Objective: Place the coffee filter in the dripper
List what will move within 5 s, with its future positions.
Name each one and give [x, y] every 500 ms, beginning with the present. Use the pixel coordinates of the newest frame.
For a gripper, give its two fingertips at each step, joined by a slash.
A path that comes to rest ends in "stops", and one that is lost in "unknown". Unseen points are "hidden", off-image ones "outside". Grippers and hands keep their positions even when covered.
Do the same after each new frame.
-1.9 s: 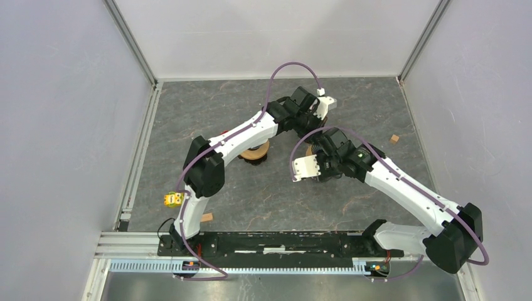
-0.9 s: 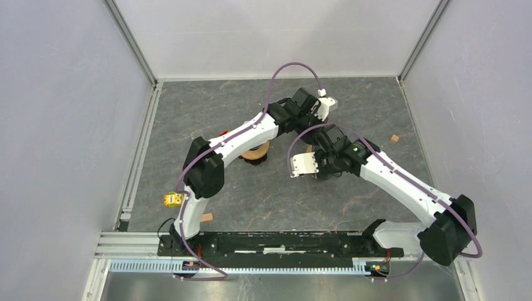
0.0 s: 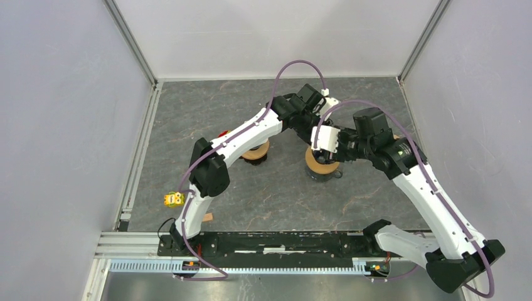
robot's left gripper: [316, 143]/[323, 148] [285, 114]/[299, 121] [254, 114]/[271, 123] [252, 116]/[269, 126] [252, 114]/[270, 123] [252, 115]/[270, 125] [249, 111]/[267, 121] [251, 108]/[269, 118] [247, 110]/[266, 120] stops
robot's right gripper: [332, 151]/[334, 137] [328, 114]/[337, 104] [312, 109]/[317, 102] [307, 111]/[311, 107] [309, 114]/[312, 111] [311, 116]/[311, 116] [310, 105]/[310, 105] [309, 111]/[310, 110] [302, 110]/[306, 105] [304, 115]/[306, 112] [306, 104]/[306, 104]

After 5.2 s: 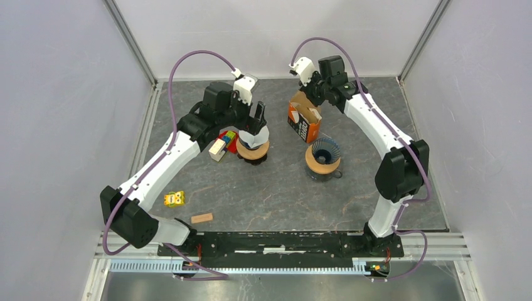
brown paper coffee filter: [305, 105] [309, 100] [297, 123] [291, 133] [287, 138] [286, 140] [289, 138] [293, 135] stops
robot's left gripper: [246, 111]/[265, 122] [252, 106]/[269, 119] [267, 95]/[276, 119] [284, 126]/[284, 142] [285, 140]/[285, 140] [282, 140]/[282, 140] [284, 142]/[284, 142] [263, 127]/[269, 145] [276, 134]/[275, 145] [278, 136]/[277, 143] [279, 140]/[279, 142]
robot's right gripper: [308, 96]/[308, 96] [312, 94]/[312, 94] [301, 117]/[301, 117] [292, 135]/[292, 135] [293, 136]/[293, 136] [298, 142]/[301, 116] [286, 144]/[286, 143] [292, 143]/[292, 143] [297, 143]/[297, 143] stops

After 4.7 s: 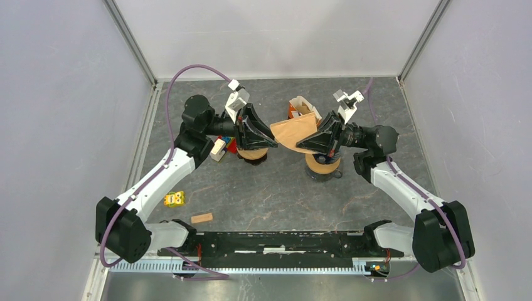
brown paper coffee filter: [295, 133] [294, 133] [293, 135] [296, 140] [271, 157] [266, 174] [261, 191] [263, 195] [263, 194] [262, 191] [261, 190]
robot's left gripper: [279, 138]/[278, 143] [279, 142]/[279, 142] [278, 146]/[278, 146] [279, 144]/[279, 144] [278, 145]/[278, 145] [276, 149]/[276, 150] [230, 148]/[239, 160] [210, 157]/[222, 168] [209, 153]/[222, 165] [208, 151]/[221, 162] [207, 149]/[220, 160]
robot's right gripper: [296, 143]/[296, 143] [296, 143]/[296, 143] [295, 144]/[295, 142] [294, 147]/[293, 136] [296, 141]/[301, 126] [295, 154]/[298, 134] [275, 190]/[276, 171] [258, 192]/[257, 173] [248, 190]/[247, 179] [250, 184]/[250, 184] [258, 185]/[258, 173]

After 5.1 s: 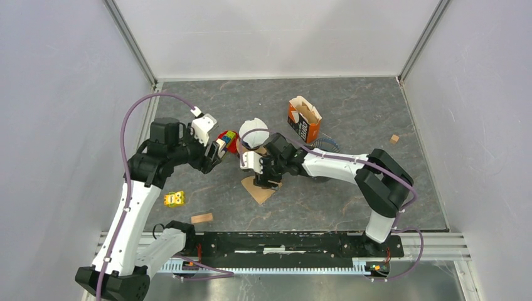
brown paper coffee filter: [260, 190] [259, 188] [259, 186] [263, 182] [262, 163] [263, 152] [266, 153] [266, 164] [263, 178] stops
robot's left gripper: [207, 148]/[221, 159] [208, 146]/[221, 157] [209, 146]/[222, 157] [215, 150]/[229, 162] [241, 140]/[252, 146] [253, 140]/[262, 145] [264, 144]/[264, 144] [263, 166]/[263, 166] [260, 175]/[260, 175] stops
robot's right gripper: [263, 187]/[263, 171] [275, 189]/[276, 174] [275, 182]/[275, 180] [279, 178]/[279, 178] [282, 155]/[282, 155] [281, 146]/[281, 146] [282, 145]/[283, 143] [290, 164]/[290, 145] [286, 182]/[284, 173] [284, 181]/[283, 177] [283, 180]/[283, 180]

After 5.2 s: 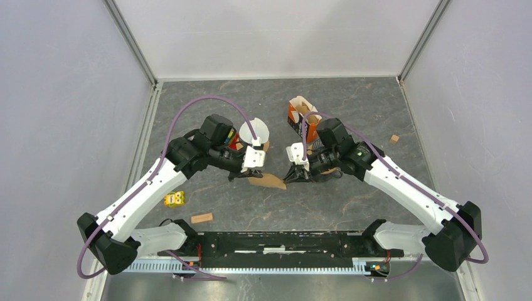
brown paper coffee filter: [267, 180] [267, 181] [267, 183] [267, 183] [267, 182] [267, 183] [267, 183] [267, 183] [269, 180] [277, 160] [285, 107]
robot's left gripper: [263, 176]/[263, 176] [262, 177]/[262, 177] [263, 179]/[263, 179] [263, 178]/[263, 178] [263, 178]/[263, 178] [263, 178]/[263, 178] [263, 178]/[263, 178] [263, 178]/[263, 178] [265, 175]/[265, 175] [266, 148]/[269, 164] [261, 99]/[279, 110]
robot's right gripper: [283, 181]/[283, 180] [283, 182]/[283, 181] [283, 181]/[283, 181] [283, 183]/[282, 182] [283, 183]/[282, 182] [282, 182]/[282, 182] [281, 182]/[281, 182] [280, 183]/[280, 183] [279, 184]/[278, 182] [280, 161]/[280, 161] [294, 112]/[294, 112]

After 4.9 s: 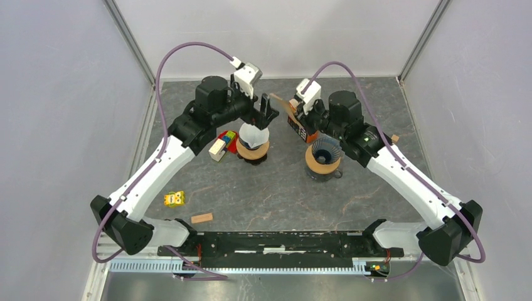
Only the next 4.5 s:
robot's left gripper: [259, 99]/[278, 112] [274, 110]/[290, 111] [277, 107]/[289, 108] [279, 108]/[289, 108] [280, 106]/[289, 107] [281, 108]/[288, 109] [279, 109]/[285, 110] [285, 109]/[285, 109] [285, 110]/[285, 110] [280, 109]/[280, 109]

